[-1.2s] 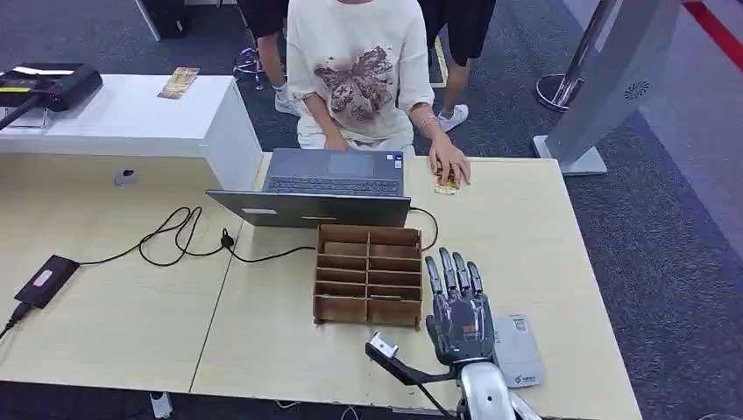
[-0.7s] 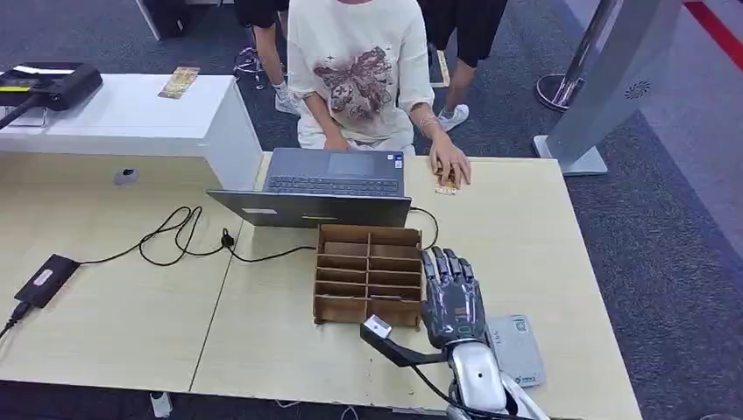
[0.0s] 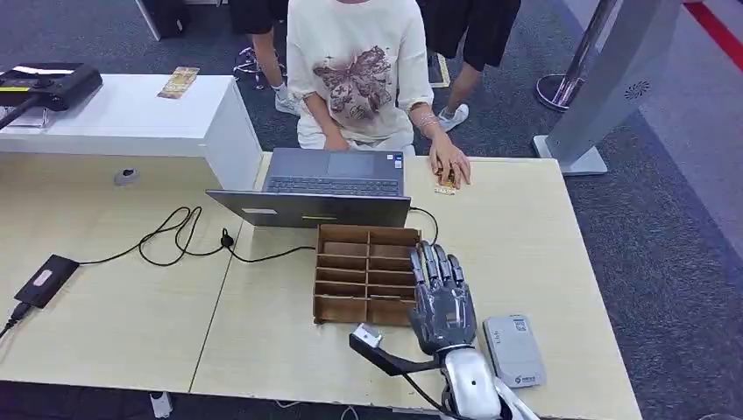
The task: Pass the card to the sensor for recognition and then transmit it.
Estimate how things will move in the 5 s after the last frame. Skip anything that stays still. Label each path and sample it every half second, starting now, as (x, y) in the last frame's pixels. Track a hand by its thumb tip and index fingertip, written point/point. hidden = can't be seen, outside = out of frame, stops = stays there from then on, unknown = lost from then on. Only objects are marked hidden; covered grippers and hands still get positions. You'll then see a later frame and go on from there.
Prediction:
yellow printed card: (392, 299) (392, 299) (392, 298) (391, 297) (388, 314) (390, 310) (391, 310) (391, 310) (391, 310) (391, 311) (391, 316)
robot hand: (413, 309)/(413, 249) (399, 315)/(396, 260) (398, 309)/(396, 268) (399, 302)/(394, 276) (400, 302)/(397, 271) (409, 289)/(413, 244) (411, 294)/(419, 260) (402, 310)/(407, 270) (397, 318)/(400, 281) (394, 325)/(394, 291) (395, 324)/(392, 302)

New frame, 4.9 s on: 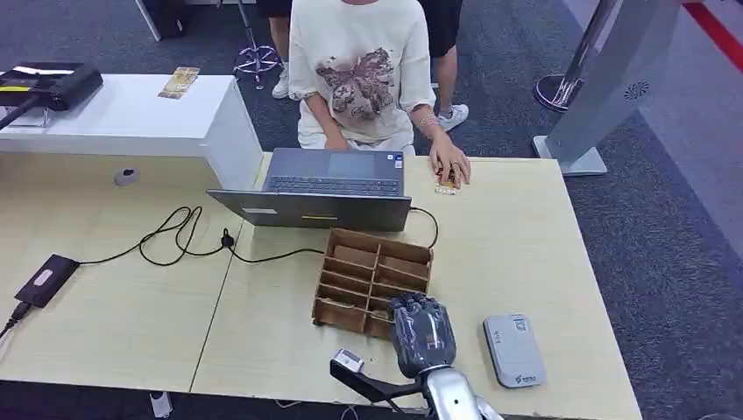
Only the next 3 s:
yellow printed card: (391, 317) (391, 312) (383, 316) (397, 233) (422, 108) (421, 96) hidden
robot hand: (395, 326)/(392, 302) (396, 318)/(392, 302) (394, 321)/(389, 309) (412, 239)/(407, 226) (434, 115)/(431, 102) (435, 100)/(431, 87) (452, 106)/(449, 89)
human hand on the left: (349, 149)/(342, 157) (349, 149)/(342, 157) (349, 149)/(342, 157) (349, 149)/(342, 157) (349, 148)/(342, 156) (352, 146)/(345, 153) (360, 139)/(353, 145)
human hand on the right: (435, 173)/(445, 182) (435, 173)/(445, 182) (435, 173)/(444, 182) (434, 168)/(443, 177) (430, 148)/(440, 155) (418, 93)/(431, 92) (426, 93)/(440, 96)

